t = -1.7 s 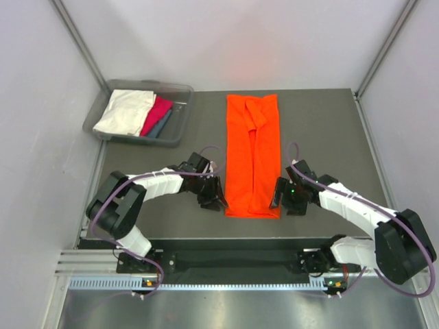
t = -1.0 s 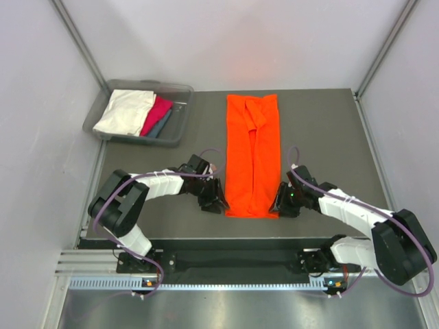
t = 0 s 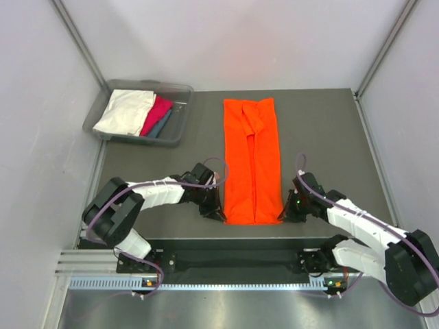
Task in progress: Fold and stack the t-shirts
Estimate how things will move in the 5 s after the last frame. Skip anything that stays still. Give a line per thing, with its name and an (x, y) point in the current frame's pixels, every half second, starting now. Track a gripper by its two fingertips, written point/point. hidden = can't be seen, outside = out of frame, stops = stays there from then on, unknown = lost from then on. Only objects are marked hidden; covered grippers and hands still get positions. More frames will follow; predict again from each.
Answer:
orange t-shirt: (253, 162) (253, 144) (253, 138) stops
robot's left gripper: (226, 219)/(226, 219) (234, 166)/(234, 166) (228, 149)/(228, 149) (230, 145)/(230, 145) (229, 141)/(229, 141) (222, 135)/(228, 131) (234, 149)/(235, 149) (235, 165)/(236, 165) (239, 143)/(241, 143) (235, 134)/(236, 133) (216, 151)/(226, 146)
robot's right gripper: (280, 218)/(280, 218) (283, 165)/(283, 165) (278, 144)/(278, 144) (277, 141)/(277, 141) (275, 137)/(275, 137) (278, 124)/(288, 128) (268, 150)/(270, 150) (279, 167)/(279, 167) (270, 142)/(273, 143) (271, 130)/(276, 133) (287, 140)/(303, 148)

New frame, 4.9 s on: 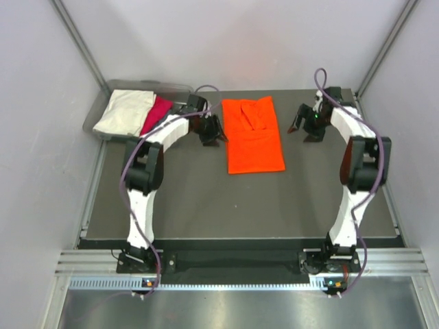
orange t-shirt: (252, 136) (252, 136) (252, 136) (252, 136) (252, 136) (247, 162) (245, 176) (244, 178) (243, 174) (240, 167) (241, 165)
robot's left gripper: (220, 145)/(228, 141) (220, 172)/(229, 164) (226, 175)/(230, 167) (227, 176)/(229, 170) (230, 175)/(230, 175) (218, 205)/(218, 205) (214, 214)/(214, 214) (221, 216)/(221, 216) (211, 165)/(211, 165) (213, 143)/(213, 143) (221, 137)/(221, 137)
robot's right gripper: (288, 133)/(303, 141) (282, 167)/(291, 177) (279, 164)/(286, 171) (280, 166)/(284, 171) (281, 172)/(281, 172) (276, 197)/(276, 198) (280, 217)/(281, 217) (284, 224)/(284, 225) (274, 165)/(275, 165) (267, 153)/(267, 153) (272, 152)/(272, 152)

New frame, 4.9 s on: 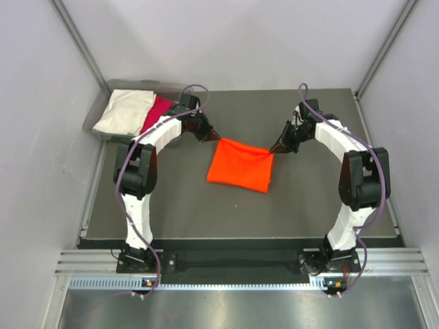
robot's left gripper: (220, 138)/(220, 138) (223, 136)/(223, 136) (220, 135)/(220, 135) (216, 137)/(216, 137) (212, 138)/(212, 138) (207, 128)/(212, 124) (246, 151)/(248, 150) (245, 150)/(247, 148) (234, 162)/(235, 161) (232, 167)/(233, 166) (226, 164)/(228, 162)
robot's right gripper: (271, 152)/(271, 152) (274, 149)/(274, 149) (271, 146)/(272, 147) (270, 146)/(271, 146) (268, 141)/(271, 143) (270, 129)/(279, 134) (254, 141)/(256, 143) (255, 133)/(261, 139) (250, 169)/(251, 170) (248, 168)/(249, 170) (262, 159)/(264, 161)

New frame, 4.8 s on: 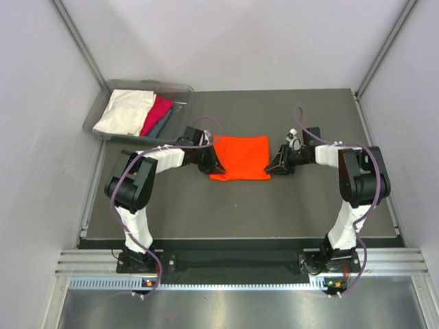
robot's left gripper: (224, 172)/(225, 171) (226, 166)/(228, 165) (218, 164)/(220, 163) (224, 148)/(226, 146) (217, 147)/(219, 145) (213, 178)/(216, 176) (210, 166)/(214, 164) (212, 143)/(221, 140) (215, 143)/(219, 141) (214, 140)/(214, 140) (203, 145)/(210, 142)
robot's right gripper: (264, 170)/(266, 172) (251, 156)/(254, 159) (268, 141)/(271, 144) (251, 141)/(252, 145) (266, 132)/(270, 136) (243, 178)/(248, 182) (268, 161)/(273, 166) (267, 134)/(276, 140) (262, 144)/(267, 147) (265, 144)/(265, 144) (261, 142)/(273, 147)

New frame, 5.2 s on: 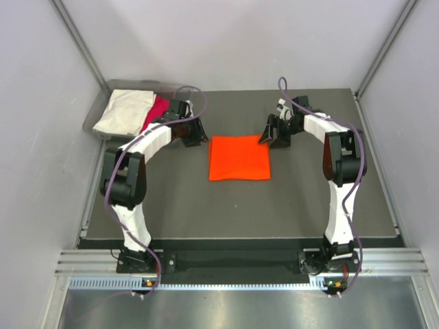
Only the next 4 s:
orange t-shirt: (239, 158) (239, 158) (239, 157) (270, 139) (307, 118) (321, 109) (326, 104) stops
robot's left gripper: (201, 144)/(208, 141) (193, 154)/(200, 151) (189, 161)/(196, 158) (191, 167)/(197, 164) (196, 166)/(201, 163) (209, 166)/(214, 164) (213, 166)/(218, 164) (208, 167)/(214, 165) (200, 210)/(206, 205)
robot's right gripper: (258, 144)/(269, 148) (257, 148)/(261, 149) (260, 149)/(260, 149) (289, 134)/(290, 134) (336, 102)/(336, 102) (345, 93)/(345, 93) (341, 94)/(346, 93) (346, 95)/(370, 96) (281, 152)/(305, 154)

